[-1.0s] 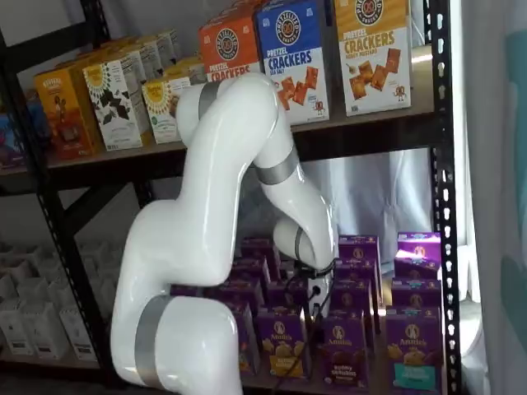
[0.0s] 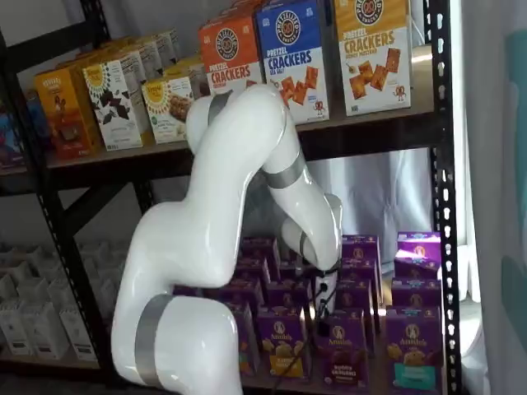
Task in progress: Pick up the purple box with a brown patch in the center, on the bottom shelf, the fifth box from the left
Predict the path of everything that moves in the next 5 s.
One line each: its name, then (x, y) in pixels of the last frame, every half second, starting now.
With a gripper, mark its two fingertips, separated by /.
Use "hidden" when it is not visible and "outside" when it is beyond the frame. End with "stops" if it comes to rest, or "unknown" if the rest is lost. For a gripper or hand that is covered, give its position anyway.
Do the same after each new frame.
purple box with brown patch: (343, 350) (343, 350) (343, 350) (343, 350) (343, 350) (343, 350) (342, 350) (339, 352) (332, 353) (323, 352) (313, 351)
gripper: (324, 332)/(328, 304) (330, 337)/(334, 309) (334, 341)/(337, 313) (334, 338)/(336, 319) (334, 339)/(336, 320) (335, 338)/(336, 324) (335, 339)/(336, 328) (333, 340)/(334, 329) (326, 341)/(327, 329) (316, 340)/(317, 328) (304, 335)/(306, 323)

